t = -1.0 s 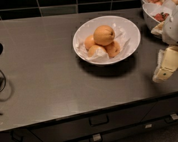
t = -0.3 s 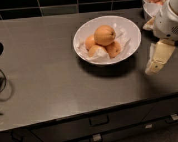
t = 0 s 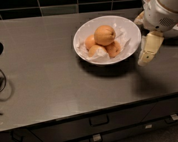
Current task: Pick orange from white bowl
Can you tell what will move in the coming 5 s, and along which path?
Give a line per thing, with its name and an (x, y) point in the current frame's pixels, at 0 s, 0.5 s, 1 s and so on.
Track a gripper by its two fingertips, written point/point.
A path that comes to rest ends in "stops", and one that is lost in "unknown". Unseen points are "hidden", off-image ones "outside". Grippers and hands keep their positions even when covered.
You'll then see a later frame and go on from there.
robot gripper: (141, 64)/(135, 22) (136, 59)/(129, 19) (129, 54)/(120, 17) (121, 50)/(111, 16) (112, 47)/(103, 17) (110, 46)/(102, 19) (108, 45)/(102, 23) (107, 44)/(101, 26) (106, 44)/(101, 26) (104, 44)/(100, 26) (104, 45)/(99, 27)

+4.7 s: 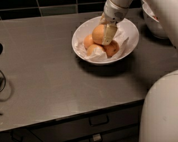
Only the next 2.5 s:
large orange: (103, 34) (102, 34) (102, 34) (102, 33) (100, 28) (98, 23)
robot gripper: (104, 44)/(99, 27) (104, 45)/(99, 27) (103, 45)/(99, 27) (103, 43)/(98, 26) (101, 38)/(96, 21) (100, 34)/(95, 16)

